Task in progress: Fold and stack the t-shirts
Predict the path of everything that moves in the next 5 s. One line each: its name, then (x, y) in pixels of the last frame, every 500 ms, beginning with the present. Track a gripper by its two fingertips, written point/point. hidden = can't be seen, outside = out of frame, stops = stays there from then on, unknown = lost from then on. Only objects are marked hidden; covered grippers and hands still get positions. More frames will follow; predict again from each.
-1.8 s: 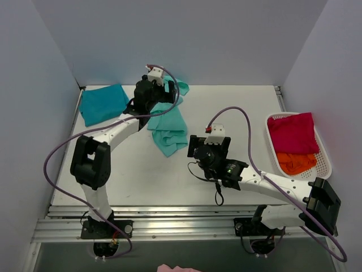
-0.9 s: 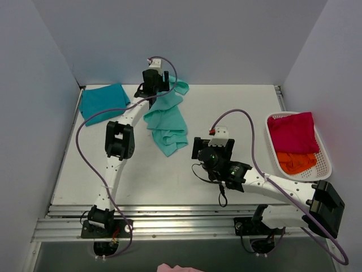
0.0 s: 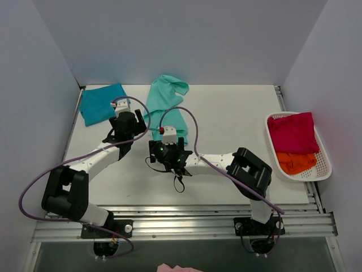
mint green t-shirt: (167, 116) (166, 115) (165, 115) (179, 129) (197, 146) (213, 162) (214, 162) (214, 162) (211, 159) (199, 147) (193, 133)
robot's left gripper: (126, 127)/(142, 123) (121, 129)/(137, 124) (122, 130)/(138, 125) (121, 130)/(137, 125) (140, 129)/(155, 126) (195, 122)/(207, 125) (209, 139)/(221, 144) (213, 139)/(222, 143) (216, 141)/(216, 141) (170, 105)/(170, 105) (114, 110)/(114, 110)
robot's right gripper: (155, 152)/(175, 150) (155, 156)/(174, 155) (163, 147)/(171, 147) (187, 145)/(188, 145) (238, 135)/(239, 135) (242, 136)/(242, 136) (249, 134)/(250, 135) (250, 135)/(251, 136) (250, 136)/(251, 136) (262, 129)/(263, 129) (282, 120)/(283, 120)

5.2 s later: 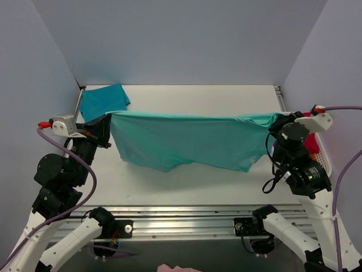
mint green t-shirt: (192, 139) (204, 145) (205, 159) (193, 148) (181, 136) (175, 130) (175, 130) (176, 131) (180, 131) (188, 130) (189, 130)
robot's left gripper: (110, 112)/(110, 112) (99, 120)/(99, 120) (79, 112)/(79, 112) (139, 105)/(139, 105) (131, 99)/(145, 95) (122, 88)/(137, 84) (120, 93)/(134, 87) (121, 115)/(136, 108) (127, 125)/(141, 118) (134, 125)/(148, 119) (142, 140)/(154, 135)
robot's right gripper: (281, 115)/(282, 116) (318, 96)/(319, 96) (294, 56)/(295, 56) (225, 104)/(226, 104) (209, 89)/(223, 97) (220, 80)/(235, 89) (209, 97)/(221, 103) (207, 103)/(208, 104) (222, 113)/(223, 113) (225, 101)/(236, 109) (219, 102)/(228, 107)

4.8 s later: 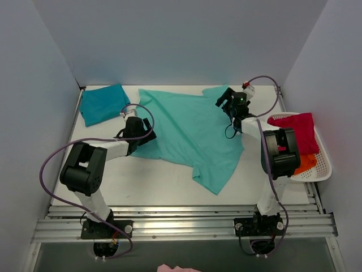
mint green t-shirt: (188, 130) (191, 131) (196, 133) (201, 135) (206, 136) (214, 140) (211, 146) stops
robot's left gripper: (141, 140)/(154, 133) (143, 144)/(148, 142) (146, 151)/(150, 149) (149, 157)/(153, 155) (160, 163)/(165, 161) (181, 173)/(192, 164) (150, 185)/(169, 179) (134, 164)/(153, 158) (143, 131)/(159, 126) (148, 122)/(163, 117) (153, 123)/(167, 118)
robot's right gripper: (219, 100)/(231, 107) (222, 110)/(222, 111) (229, 108)/(229, 108) (238, 106)/(239, 106) (240, 106)/(241, 106) (242, 105)/(242, 106) (240, 104)/(241, 107) (224, 93)/(231, 99) (225, 103)/(226, 103) (204, 105)/(205, 105) (206, 104)/(207, 104)

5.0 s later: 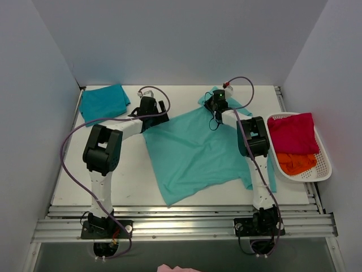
mint green t-shirt: (210, 146) (208, 134) (207, 133) (207, 132) (209, 131) (206, 132) (204, 132) (204, 132) (204, 132) (204, 132) (200, 133)
robot's left gripper: (153, 122)/(167, 117) (150, 112)/(164, 107) (146, 117)/(160, 112) (151, 96)/(166, 92) (166, 123)/(179, 118) (154, 124)/(168, 119) (147, 125)/(161, 119) (142, 101)/(157, 97) (147, 131)/(163, 128) (157, 156)/(173, 154) (145, 159)/(162, 155)
robot's right gripper: (206, 102)/(207, 103) (212, 92)/(212, 93) (214, 91)/(214, 92) (214, 91)/(215, 92) (218, 91)/(218, 91) (218, 91)/(219, 91) (218, 91)/(219, 91) (212, 85)/(223, 95) (230, 95)/(244, 108) (239, 132)/(253, 147) (239, 133)/(253, 147)

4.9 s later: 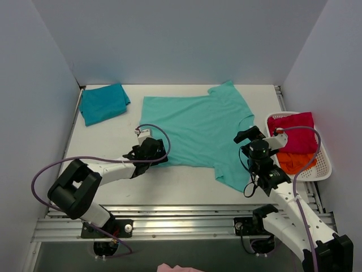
robot's left gripper: (149, 159)/(165, 155) (139, 155)/(155, 150) (144, 155)/(161, 153) (148, 156)/(166, 154) (140, 173)/(159, 172) (152, 165)/(170, 167) (153, 163)/(171, 166) (141, 176)/(160, 175) (129, 180)/(146, 171) (126, 174)/(140, 164) (134, 163)/(140, 159)
robot's right gripper: (239, 133)/(253, 147) (240, 134)/(255, 148) (217, 149)/(238, 154) (190, 158)/(211, 158) (188, 178)/(207, 177) (165, 162)/(171, 152) (160, 158)/(181, 153) (205, 185)/(226, 188) (206, 181)/(226, 186) (204, 179)/(224, 183) (207, 177)/(226, 183)

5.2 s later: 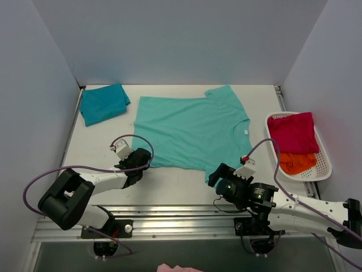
mint green t-shirt: (197, 135) (197, 134) (197, 134) (197, 134) (197, 134) (197, 134) (197, 134) (194, 135) (189, 137) (185, 135) (181, 133)
robot's left gripper: (138, 161)/(138, 161) (138, 160)/(138, 160) (140, 157)/(140, 157) (139, 158)/(139, 158) (139, 158)/(139, 158) (139, 157)/(139, 157) (139, 159)/(139, 159) (137, 162)/(137, 162) (130, 163)/(130, 163) (130, 160)/(130, 160) (128, 153)/(128, 153)
robot's right gripper: (210, 177)/(229, 184) (218, 186)/(233, 197) (216, 183)/(231, 196) (224, 176)/(238, 190) (221, 182)/(235, 193) (226, 188)/(230, 192) (231, 187)/(231, 188) (234, 175)/(235, 175) (238, 170)/(238, 171) (228, 150)/(229, 150) (213, 135)/(214, 136)

